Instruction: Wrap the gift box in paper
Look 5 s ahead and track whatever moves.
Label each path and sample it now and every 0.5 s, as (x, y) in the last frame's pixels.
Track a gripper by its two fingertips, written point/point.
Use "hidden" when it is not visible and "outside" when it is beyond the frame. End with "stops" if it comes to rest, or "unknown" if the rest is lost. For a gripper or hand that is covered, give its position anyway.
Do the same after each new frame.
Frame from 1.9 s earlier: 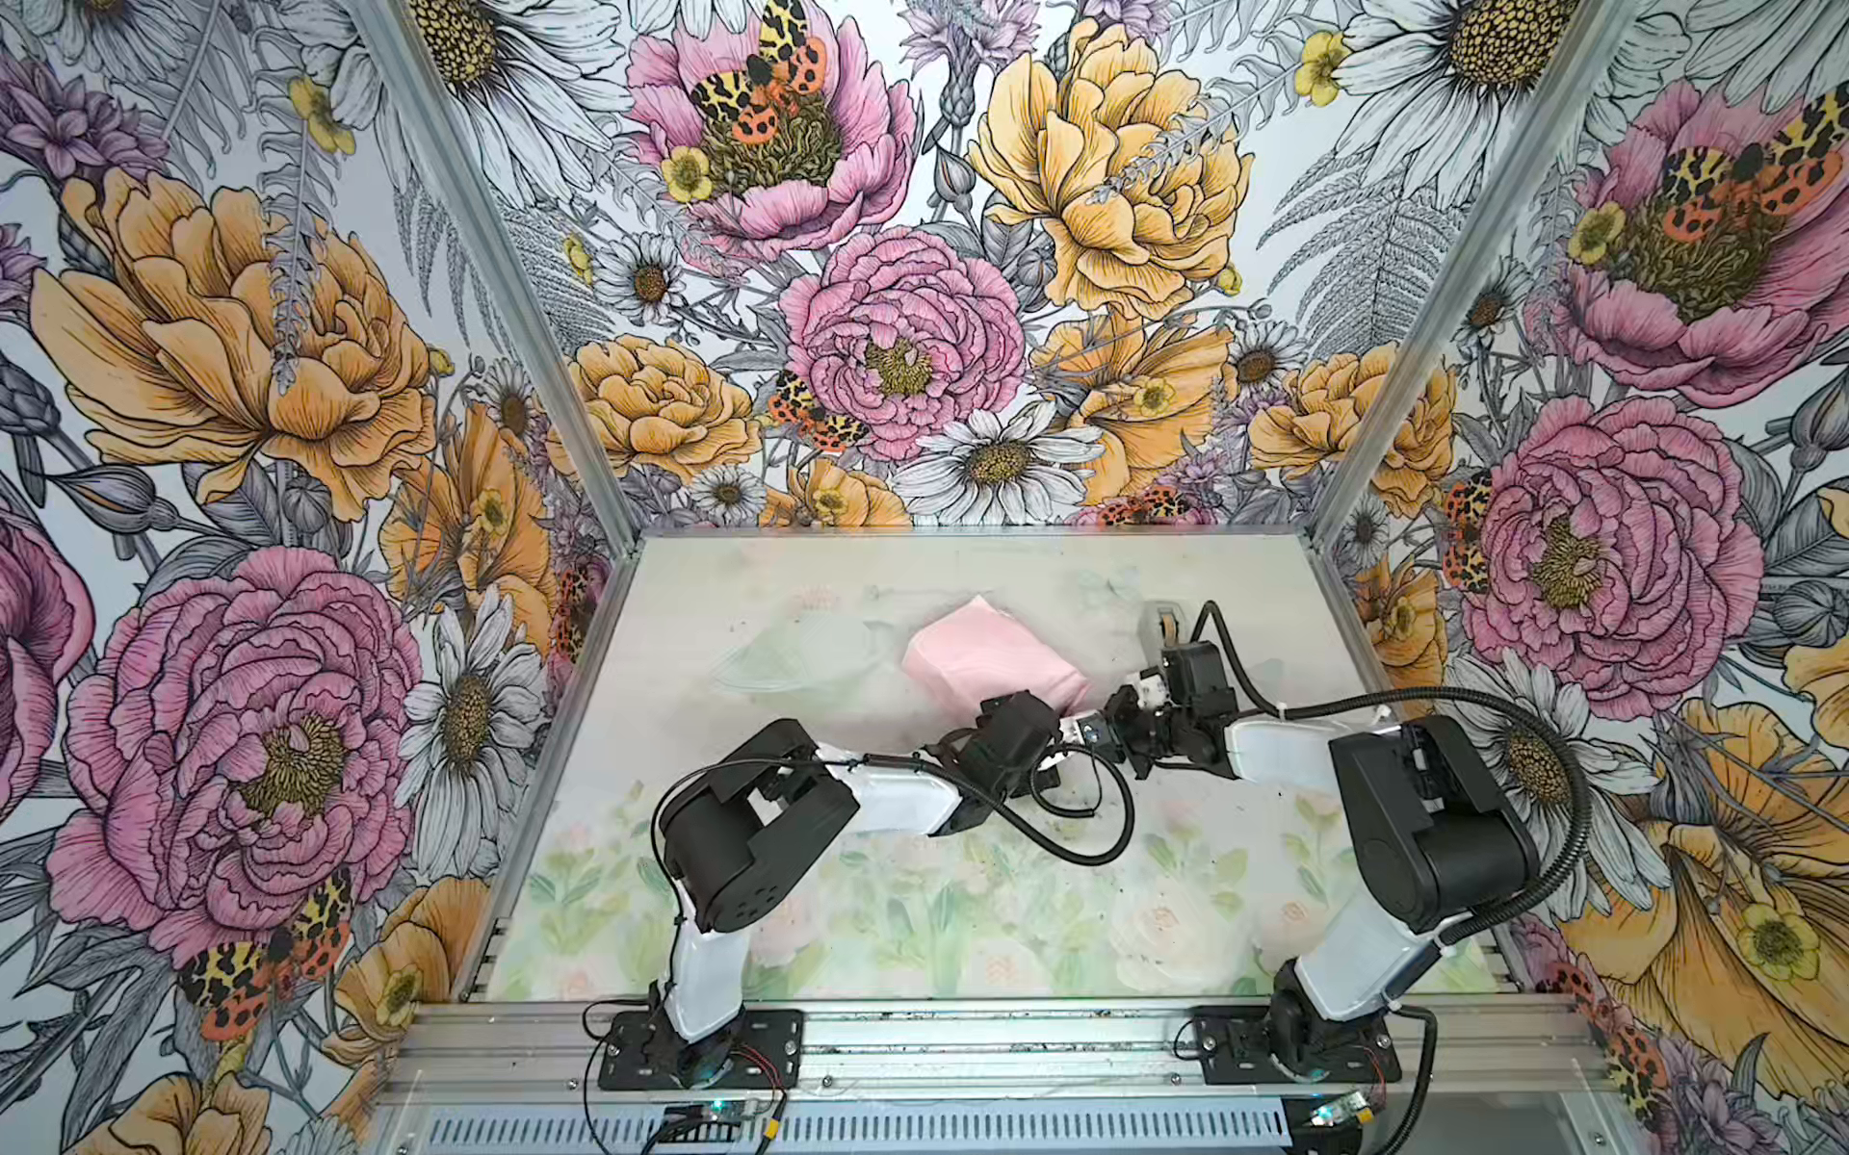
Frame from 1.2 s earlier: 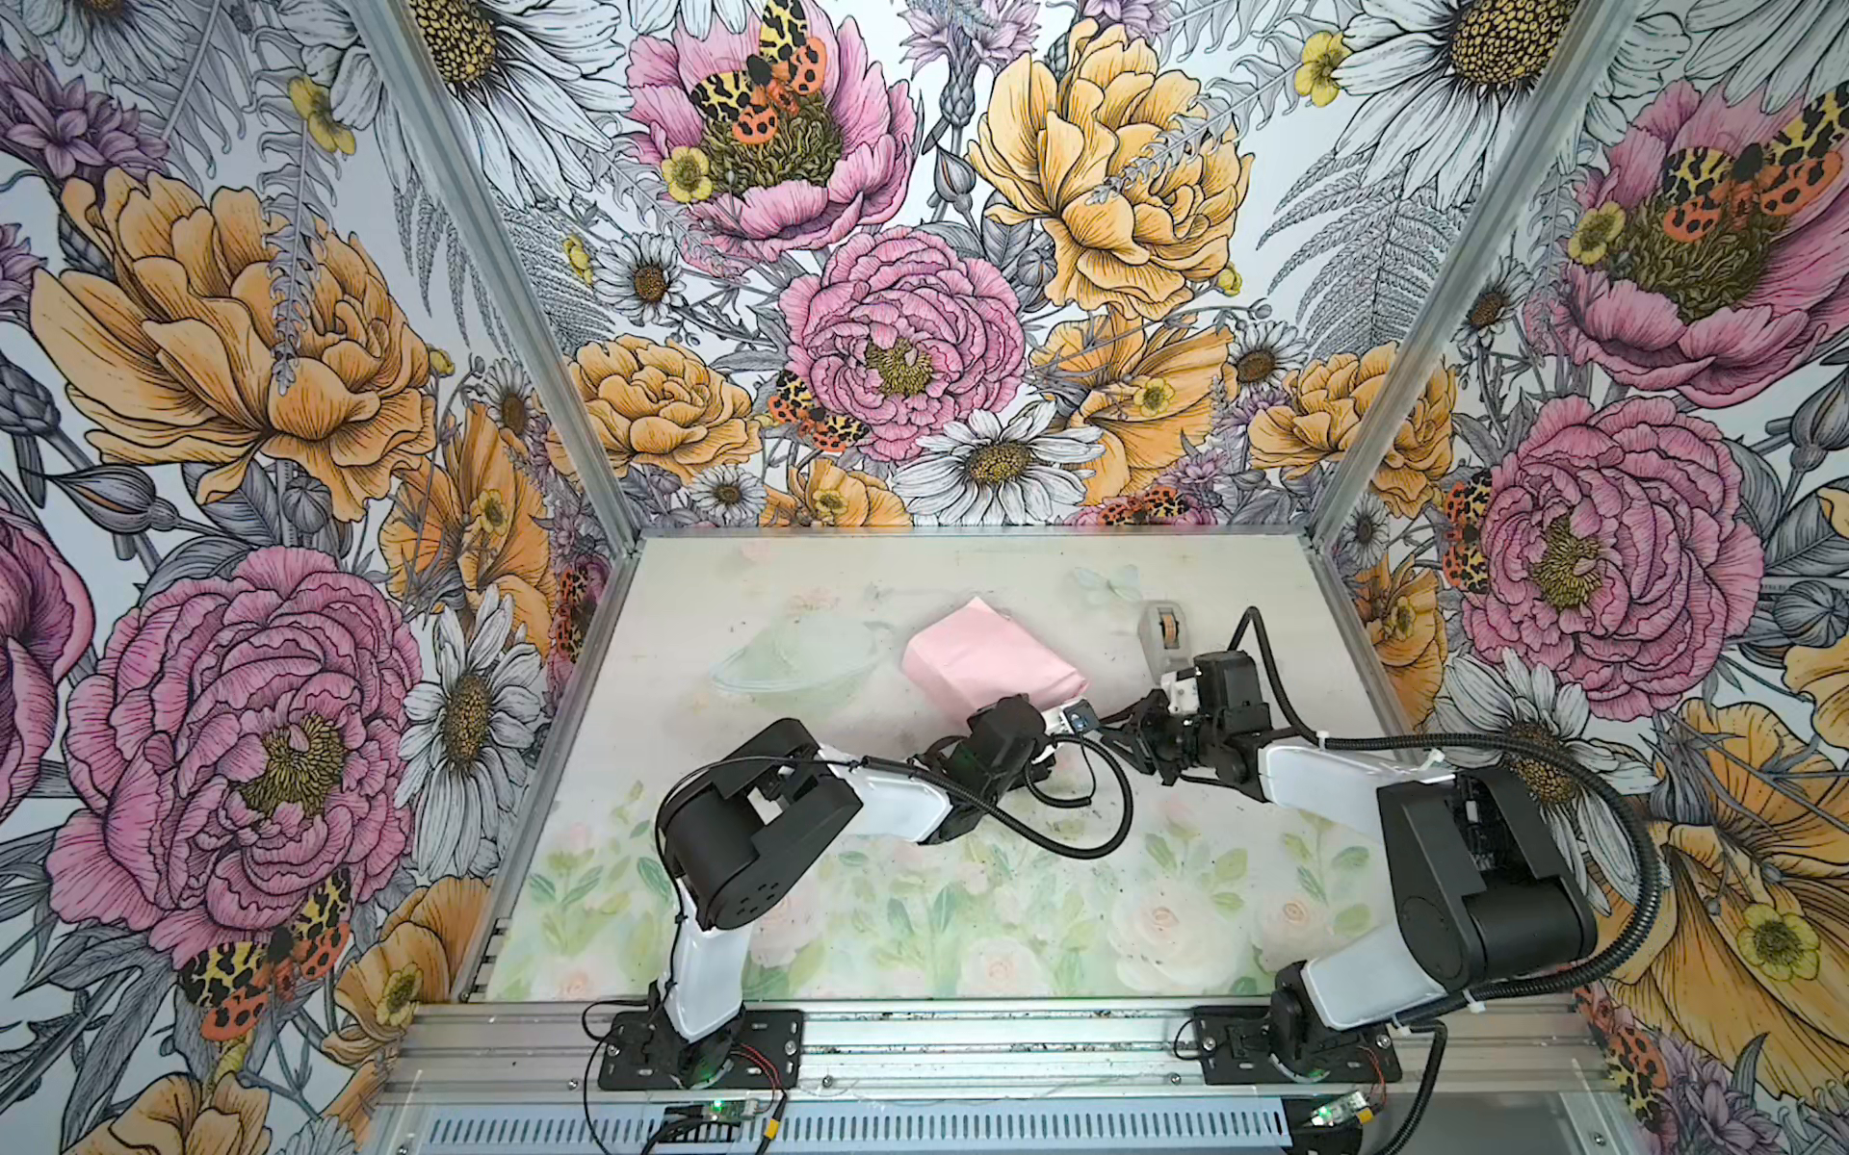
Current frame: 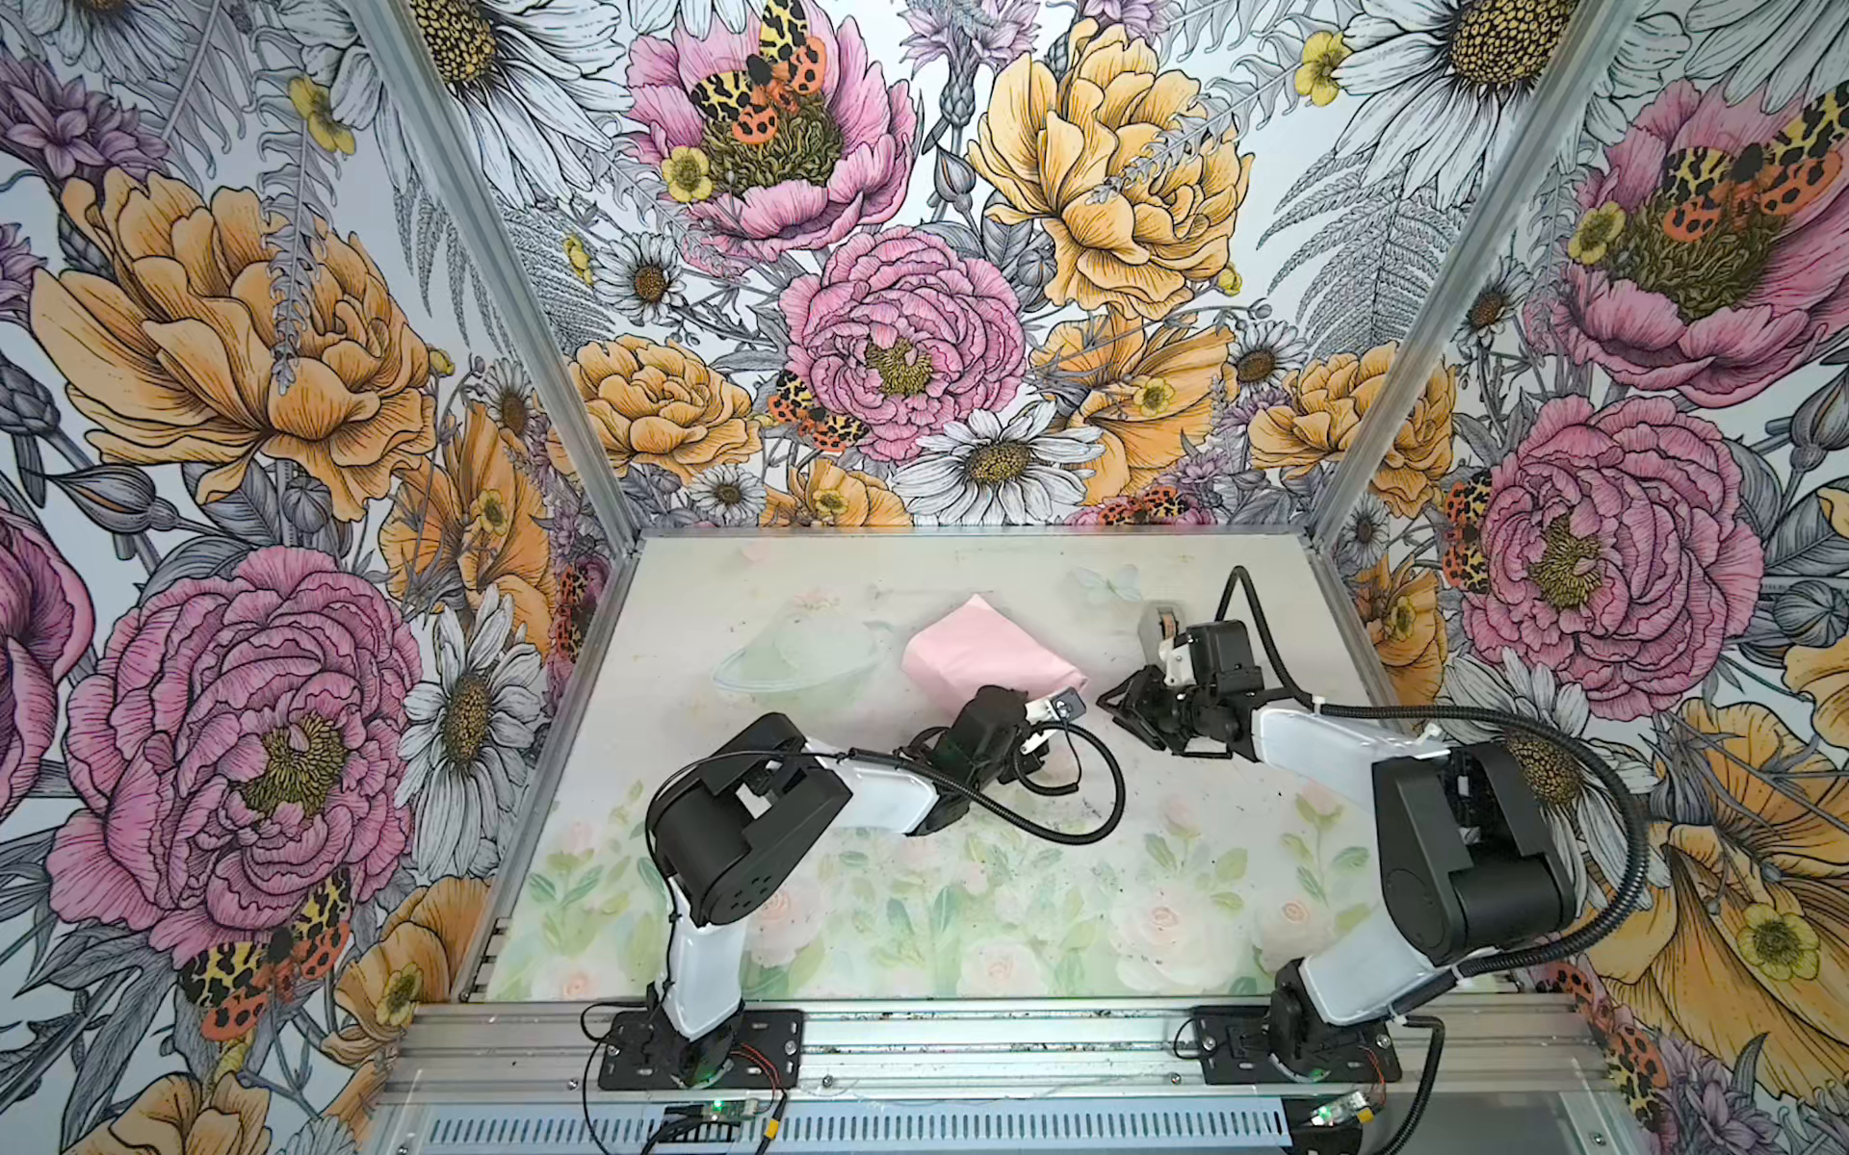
robot's left gripper: (1022, 696)/(1039, 724) (1023, 695)/(1040, 723) (1024, 696)/(1041, 724) (1019, 691)/(1043, 731) (1013, 659)/(1049, 724) (1008, 687)/(1037, 752) stops
robot's right gripper: (1099, 700)/(1114, 716) (1072, 733)/(1080, 742) (1060, 722)/(1066, 729) (1053, 710)/(1057, 715) (1051, 709)/(1055, 714) (1051, 709)/(1054, 714) (1052, 706)/(1056, 711) (1076, 639)/(1104, 663) (1045, 663)/(1067, 675) (1052, 670)/(1068, 680) (1097, 711)/(1110, 721)

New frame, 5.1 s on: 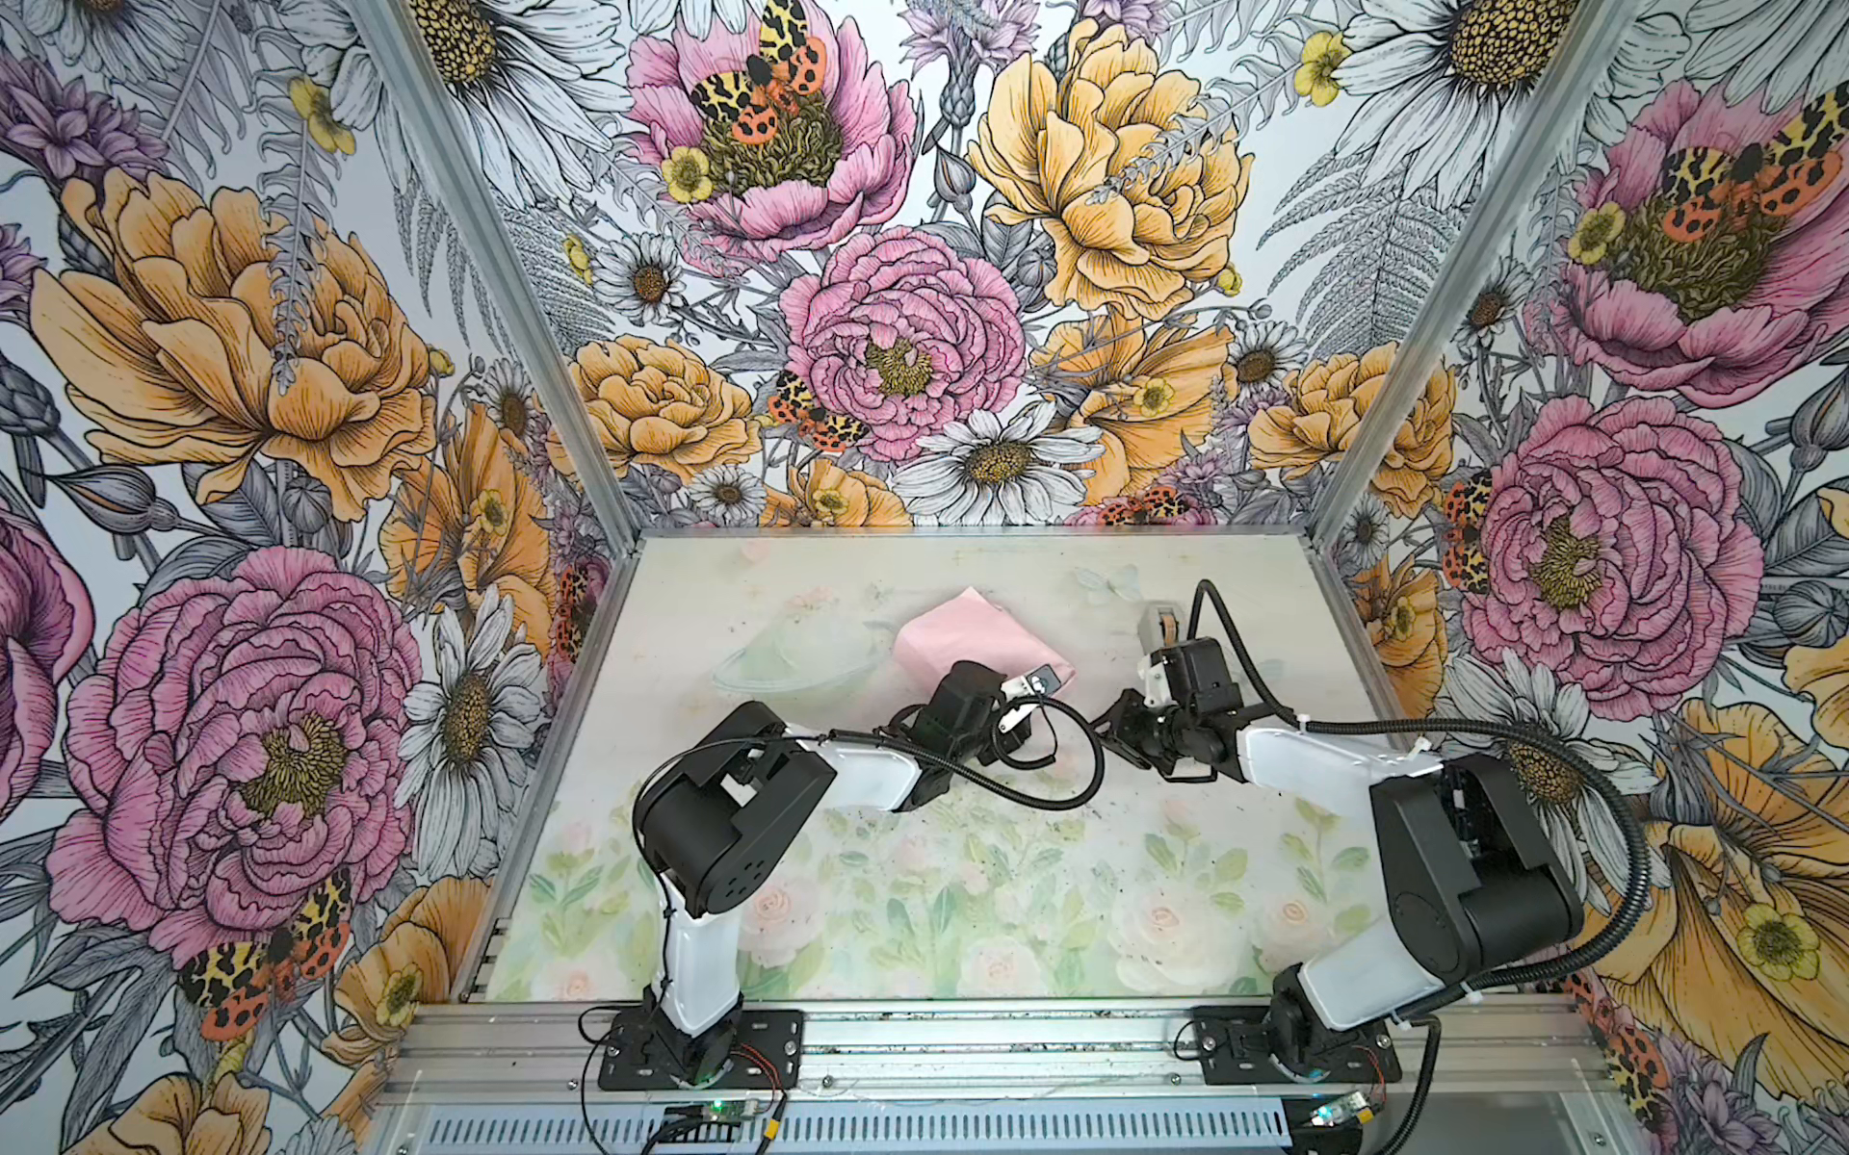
robot's right gripper: (1088, 728)/(1099, 736) (1049, 711)/(1055, 716) (1046, 696)/(1051, 700) (1099, 668)/(1105, 674) (1181, 650)/(1190, 655) (1180, 645)/(1189, 650) (1172, 643)/(1180, 648) stops

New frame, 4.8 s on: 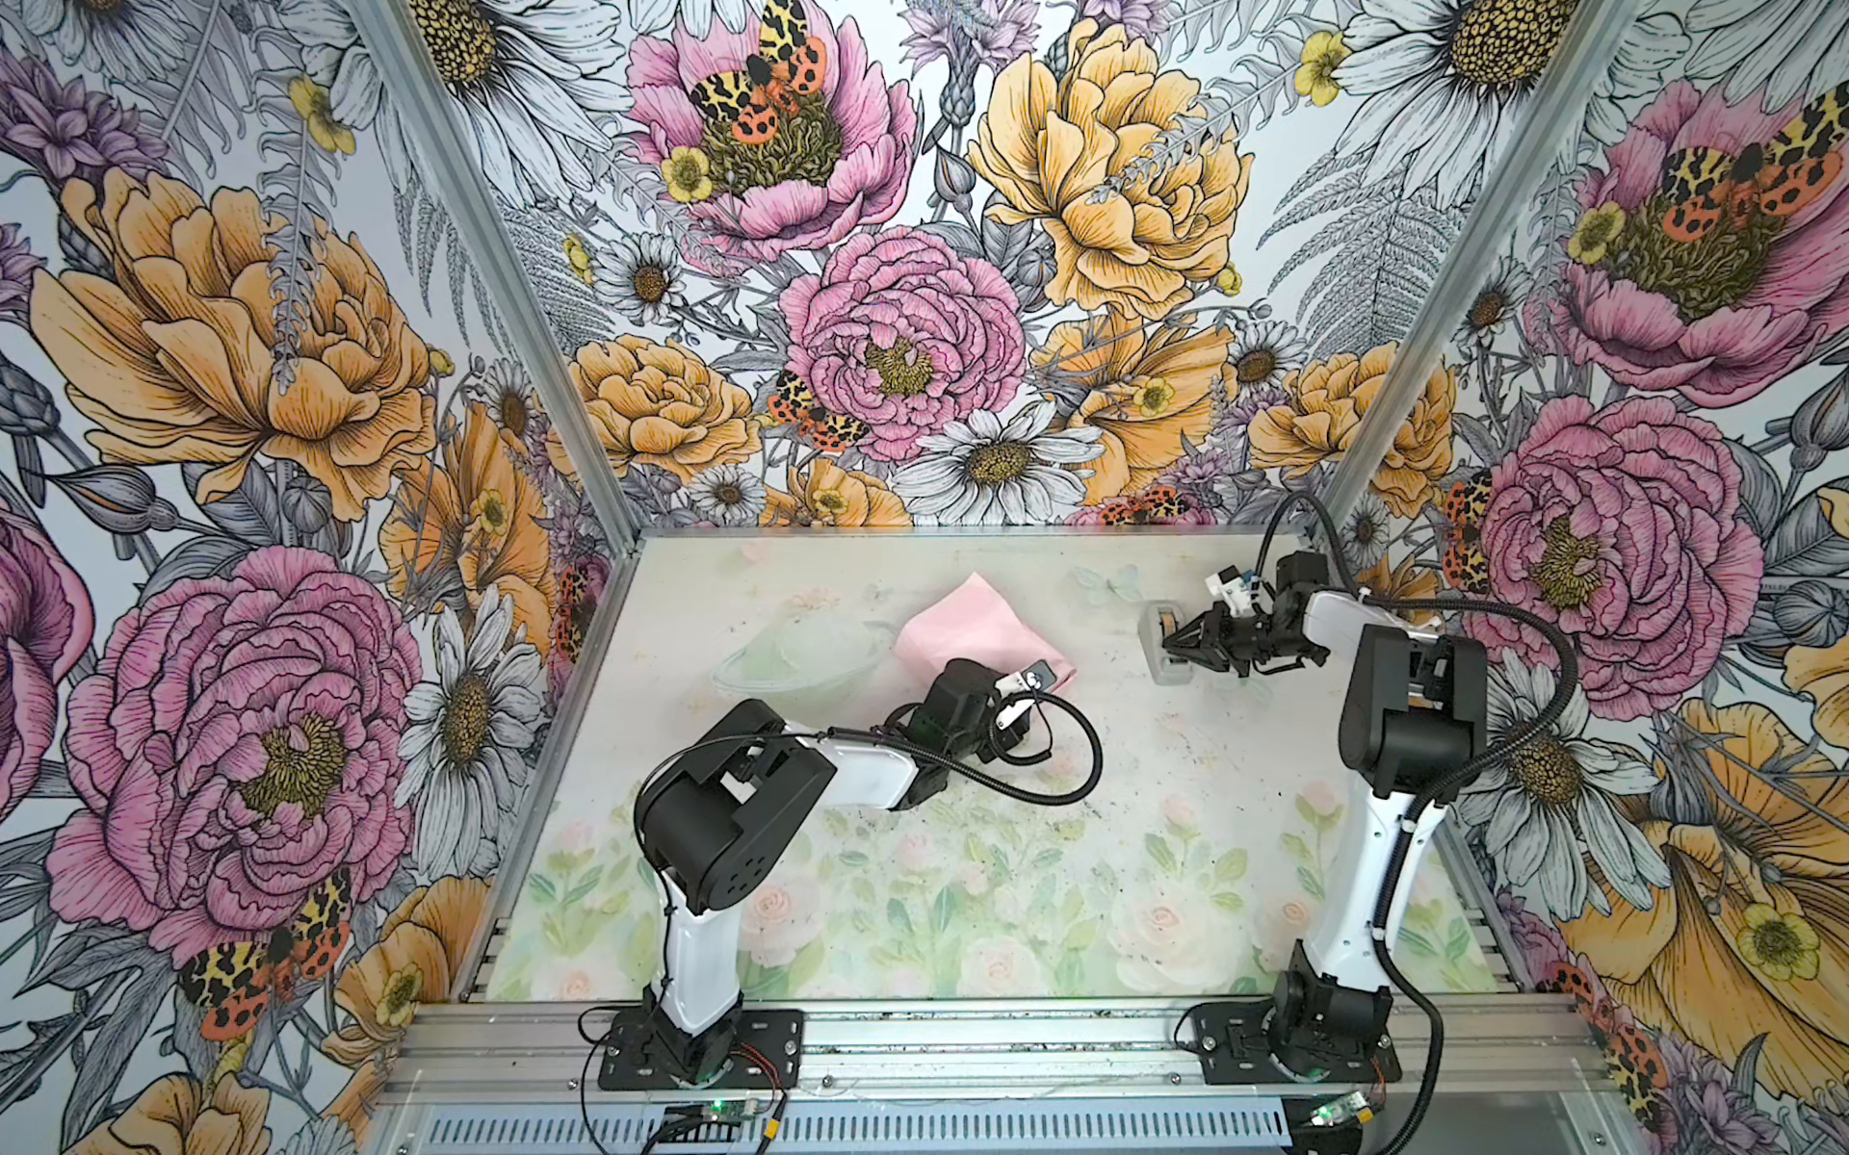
robot's right gripper: (1165, 644)/(1170, 649) (1172, 645)/(1172, 645) (1174, 633)/(1174, 634) (1184, 651)/(1184, 651) (1182, 681)/(1182, 681) (1180, 688)/(1181, 688) (1182, 692)/(1182, 692) (1190, 692)/(1191, 692) (1196, 697)/(1196, 698) (1098, 683)/(1099, 683) (1058, 697)/(1059, 697)

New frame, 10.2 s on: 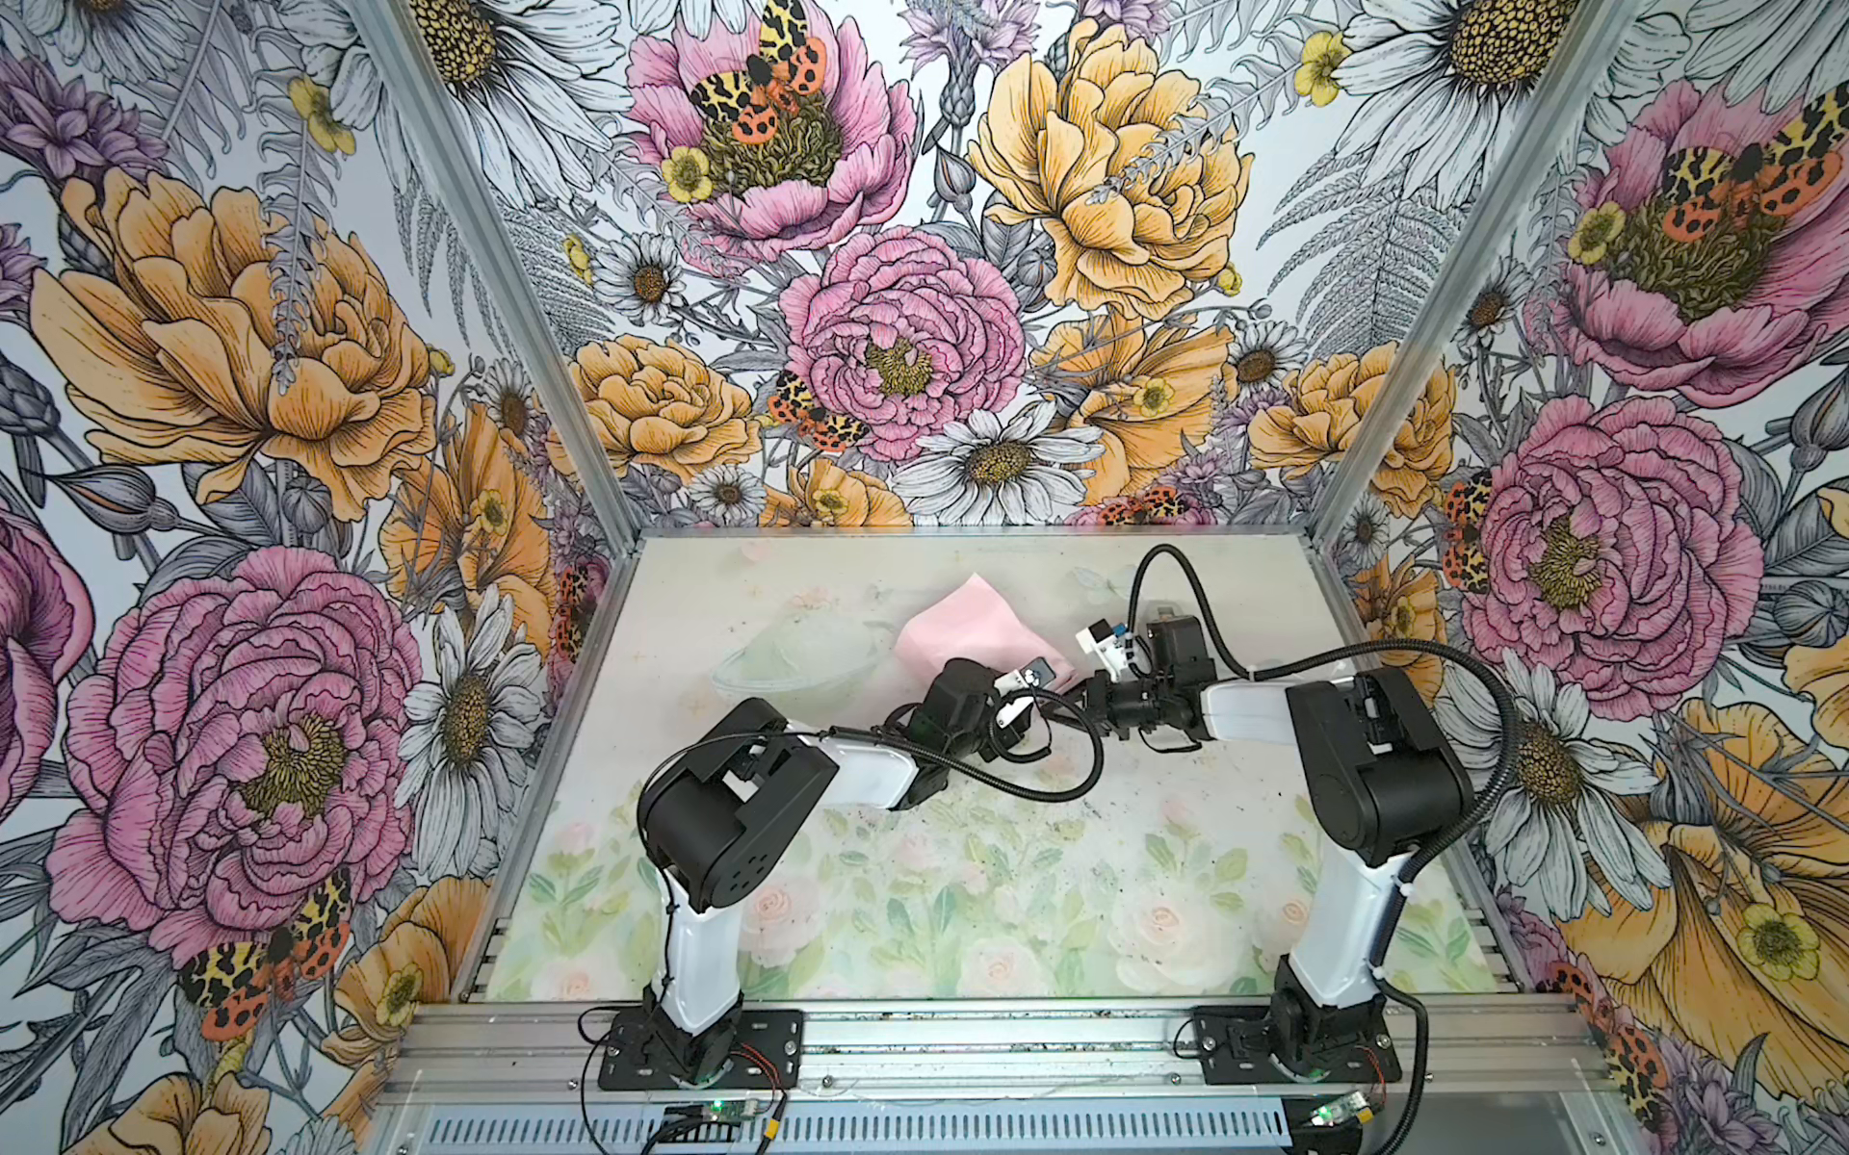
robot's right gripper: (1043, 711)/(1043, 711) (1043, 714)/(1044, 715) (1043, 707)/(1043, 707) (1052, 725)/(1059, 730) (1060, 718)/(1062, 719) (1046, 711)/(1046, 711) (1039, 700)/(1040, 700) (1045, 708)/(1047, 710) (1041, 694)/(1042, 694) (1040, 687)/(1043, 688) (1030, 668)/(1030, 669)

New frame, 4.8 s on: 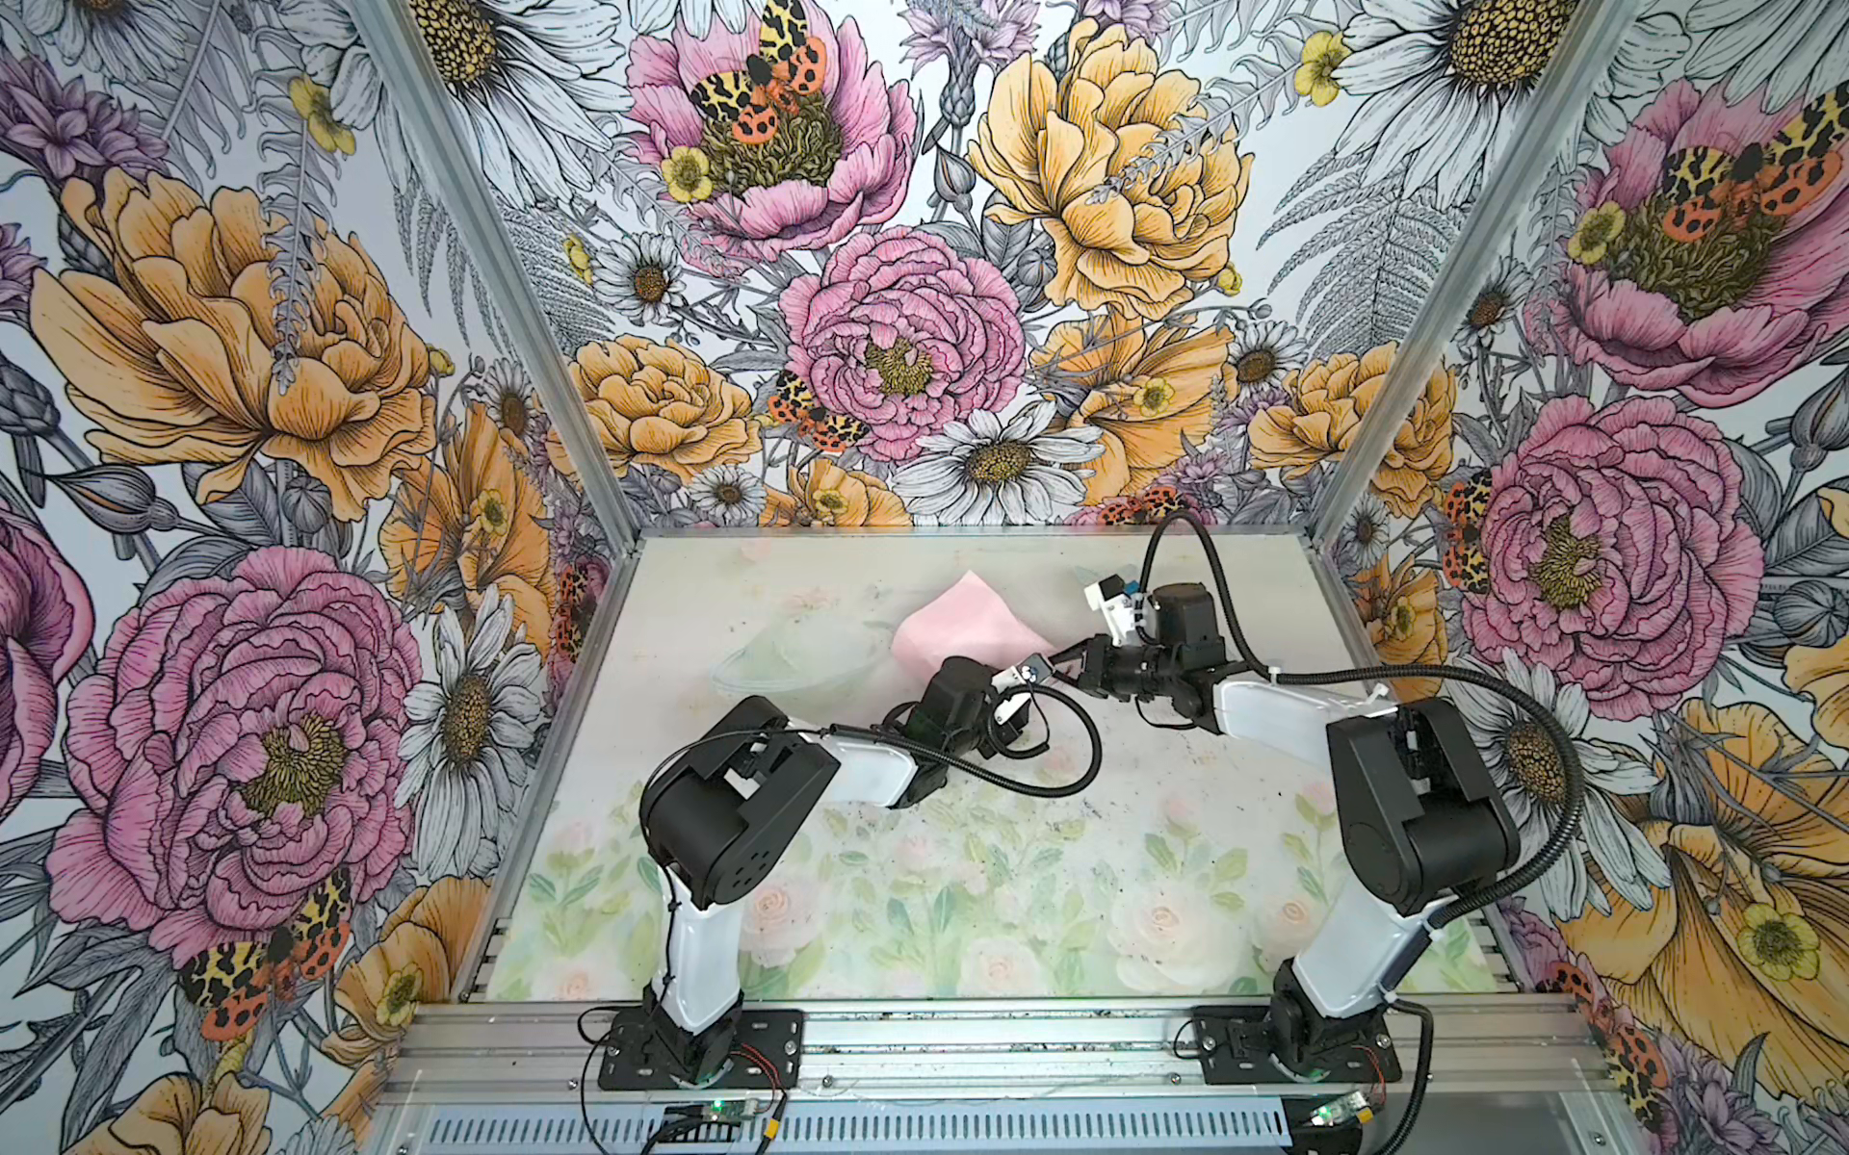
gift box in pink wrapping paper: (974, 641) (974, 641) (974, 641) (974, 643) (977, 655) (980, 670) (982, 672) (989, 671) (1013, 666) (1029, 678) (1040, 695)
robot's left gripper: (1008, 679)/(1028, 706) (1008, 679)/(1028, 705) (1008, 679)/(1028, 705) (1002, 678)/(1035, 725) (986, 675)/(1030, 728) (893, 669)/(953, 660) (905, 708)/(954, 685) (934, 688)/(963, 674) (964, 679)/(986, 674) (988, 677)/(1010, 683) (982, 737)/(1012, 752)
robot's right gripper: (1042, 665)/(1042, 666) (1025, 674)/(1026, 675) (1021, 664)/(1022, 665) (1025, 638)/(1036, 643) (1042, 623)/(1064, 629) (1028, 686)/(1050, 695) (1031, 642)/(1058, 651) (1011, 666)/(1031, 671) (1042, 671)/(1054, 671) (1071, 689)/(1082, 688) (1078, 745)/(1091, 742)

